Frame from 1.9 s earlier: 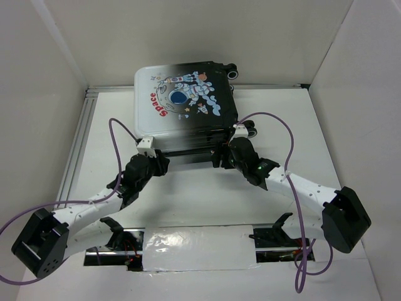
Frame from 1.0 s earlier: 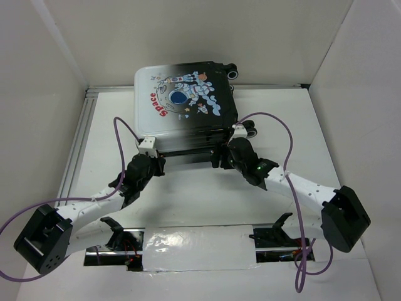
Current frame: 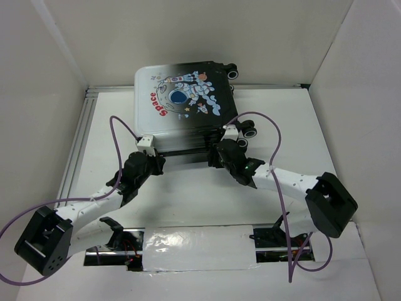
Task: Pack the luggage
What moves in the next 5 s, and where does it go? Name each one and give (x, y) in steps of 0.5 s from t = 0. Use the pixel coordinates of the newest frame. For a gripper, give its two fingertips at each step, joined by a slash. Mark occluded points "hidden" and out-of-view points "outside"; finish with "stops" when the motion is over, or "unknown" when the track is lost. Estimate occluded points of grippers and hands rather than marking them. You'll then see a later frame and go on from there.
black and white space-print suitcase: (186, 112) (186, 112) (186, 112) (186, 111) (187, 111) (187, 111) (188, 111) (188, 111) (188, 108) (187, 101) (185, 97)
robot's left gripper: (164, 158)/(164, 158) (163, 158)/(163, 158) (162, 157)/(162, 157) (161, 158)/(161, 158) (148, 158)/(148, 158) (145, 156)/(145, 156) (144, 156)/(144, 156) (142, 154)/(142, 154) (143, 151)/(143, 151) (140, 142)/(140, 142) (136, 133)/(136, 133)
robot's right gripper: (208, 155)/(217, 155) (208, 154)/(213, 153) (211, 153)/(211, 153) (212, 152)/(212, 152) (225, 151)/(225, 151) (234, 150)/(234, 150) (238, 148)/(238, 148) (241, 144)/(241, 144) (244, 139)/(244, 139) (245, 128)/(245, 128) (239, 127)/(239, 127)

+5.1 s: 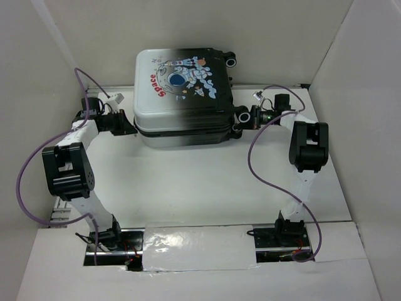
robot's right gripper: (237, 127)/(237, 127) (232, 126)/(232, 126) (229, 126)/(230, 126) (226, 125)/(228, 124) (238, 130)/(243, 128) (238, 130)/(242, 126) (231, 124)/(233, 119) (231, 127)/(232, 122) (232, 125)/(234, 117) (232, 121)/(234, 112) (232, 130)/(233, 121)

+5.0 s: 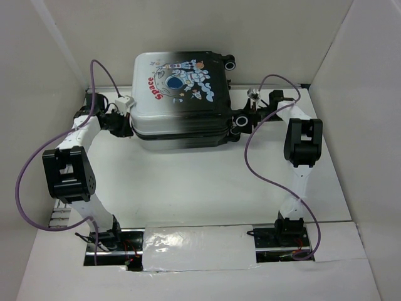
black and white space-print suitcase: (182, 100) (183, 99) (183, 98) (182, 96) (182, 94) (182, 94) (182, 94) (182, 94) (182, 96) (189, 106) (214, 126)
robot's left gripper: (133, 134)/(133, 134) (134, 133)/(134, 133) (134, 132)/(134, 132) (132, 125)/(132, 125) (133, 109)/(133, 109) (136, 95)/(136, 95) (136, 85)/(136, 85) (138, 78)/(138, 78) (141, 79)/(141, 79) (142, 93)/(142, 93) (160, 134)/(160, 134)
robot's right gripper: (232, 130)/(233, 120) (230, 129)/(230, 124) (231, 127)/(231, 127) (230, 116)/(230, 116) (226, 106)/(226, 106) (224, 92)/(224, 92) (224, 87)/(224, 87) (224, 80)/(224, 80) (222, 80)/(233, 77) (228, 90)/(244, 87) (249, 72)/(269, 72)

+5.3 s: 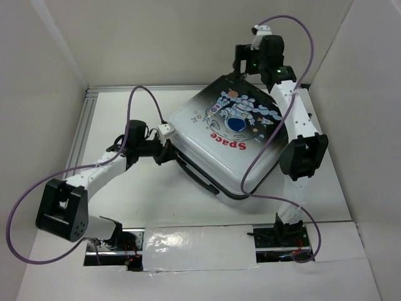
black and white space-print suitcase: (233, 138) (229, 142) (226, 143) (224, 143) (221, 142) (218, 140) (218, 139) (218, 138) (213, 135) (207, 123) (203, 113)
robot's left gripper: (177, 155)/(177, 155) (176, 170)/(176, 170) (167, 168)/(167, 168) (160, 160)/(160, 160) (157, 152)/(157, 152) (151, 136)/(151, 136) (152, 136)/(152, 136) (152, 133)/(152, 133) (149, 138)/(149, 138) (149, 149)/(149, 149) (176, 168)/(176, 168)
robot's right gripper: (233, 65)/(253, 62) (160, 102)/(173, 87) (155, 119)/(158, 113) (155, 116)/(156, 114) (158, 114)/(159, 111) (188, 102)/(202, 95) (238, 138)/(241, 137) (248, 173)/(248, 173) (255, 173)/(255, 173) (259, 109)/(259, 109) (255, 86)/(262, 87)

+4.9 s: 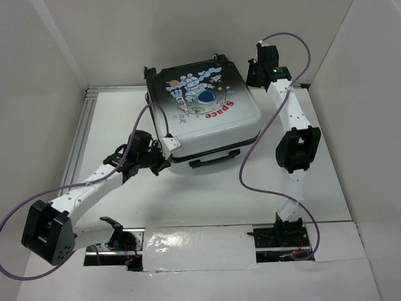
black and white space-print suitcase: (202, 112) (206, 116) (207, 118) (207, 118) (201, 114) (197, 112) (195, 109) (193, 108) (192, 106) stops
robot's left gripper: (171, 163)/(171, 163) (185, 175)/(185, 175) (190, 178)/(190, 178) (191, 177)/(191, 177) (188, 174)/(188, 174) (182, 170)/(182, 170) (177, 164)/(177, 164) (175, 159)/(175, 159) (170, 153)/(170, 153) (182, 157)/(182, 157) (189, 159)/(189, 159)
robot's right gripper: (248, 82)/(249, 82) (263, 124)/(269, 127) (238, 158)/(248, 165) (234, 161)/(243, 168) (231, 157)/(233, 159) (233, 152)/(235, 154) (234, 147)/(237, 149) (233, 142)/(235, 143) (234, 138)/(237, 140) (237, 133)/(239, 134) (238, 130)/(240, 131)

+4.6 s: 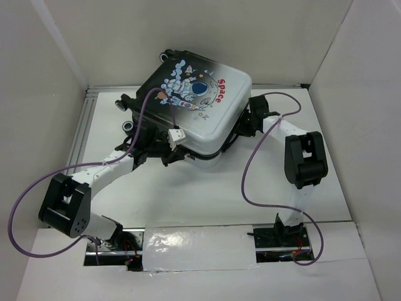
black and white space-print suitcase: (190, 107) (190, 105) (195, 104) (202, 103) (208, 103) (212, 104) (219, 114) stops
robot's left gripper: (185, 158)/(185, 158) (189, 156)/(193, 166) (147, 95)/(165, 109) (105, 82)/(126, 81) (140, 92)/(154, 92) (154, 121)/(166, 123) (151, 136)/(164, 142) (168, 147)/(175, 155) (177, 148)/(182, 155) (184, 152)/(185, 153) (179, 156)/(179, 156)
robot's right gripper: (237, 132)/(240, 133) (238, 129)/(241, 130) (246, 120)/(248, 120) (252, 124)/(255, 123) (256, 122)/(259, 121) (259, 107)/(261, 107) stops

